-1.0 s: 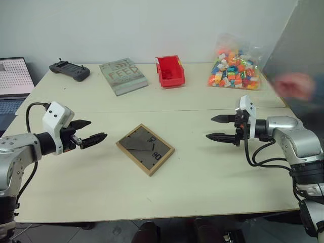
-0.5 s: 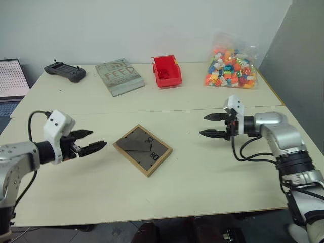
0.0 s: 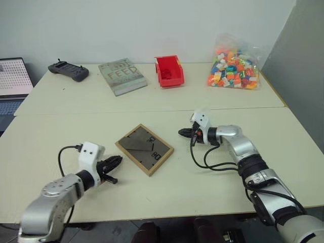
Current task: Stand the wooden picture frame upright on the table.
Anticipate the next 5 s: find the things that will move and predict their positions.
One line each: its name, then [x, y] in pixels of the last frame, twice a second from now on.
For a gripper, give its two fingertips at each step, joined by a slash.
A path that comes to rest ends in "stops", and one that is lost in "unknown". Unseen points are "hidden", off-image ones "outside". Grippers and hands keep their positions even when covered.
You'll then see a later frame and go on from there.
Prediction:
wooden picture frame: [145, 150] [158, 142] [161, 140] [162, 148] [163, 152] [164, 152] [162, 151] [159, 149] [162, 134] [163, 107] [161, 108]
left gripper: [120, 156]/[123, 158] [141, 148]/[143, 149] [138, 147]/[140, 148] [141, 151]/[143, 153] [141, 159]/[141, 161] [138, 165]/[136, 168] [153, 163]/[149, 169] [160, 160]/[157, 164] [165, 148]/[162, 153] [167, 126]/[165, 130] [166, 127]/[163, 131]
right gripper: [179, 131]/[178, 133] [170, 147]/[169, 149] [179, 136]/[179, 138] [180, 148]/[180, 150] [184, 150]/[183, 152] [189, 146]/[189, 147] [180, 153]/[179, 154] [181, 149]/[180, 150] [192, 121]/[191, 125] [171, 97]/[164, 108] [169, 97]/[160, 112]

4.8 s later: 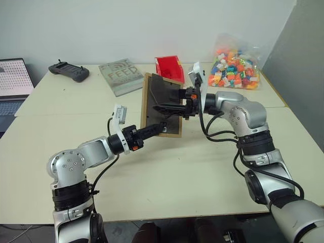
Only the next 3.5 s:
wooden picture frame: [162, 105] [160, 111] [162, 115] [164, 119] [164, 114] [162, 111] [162, 117] [163, 119]
left gripper: [167, 125]/[164, 129] [165, 129]/[163, 133] [165, 133]/[163, 138] [166, 137]/[163, 142] [151, 122]/[148, 126] [130, 129]/[142, 137] [125, 144]/[146, 155] [131, 144]/[150, 155]
right gripper: [163, 93]/[152, 107] [178, 102]/[173, 118] [177, 107]/[172, 113] [175, 111]/[172, 107] [173, 113]/[171, 104] [170, 119]/[167, 120] [170, 129]/[165, 136] [178, 133]/[171, 142]

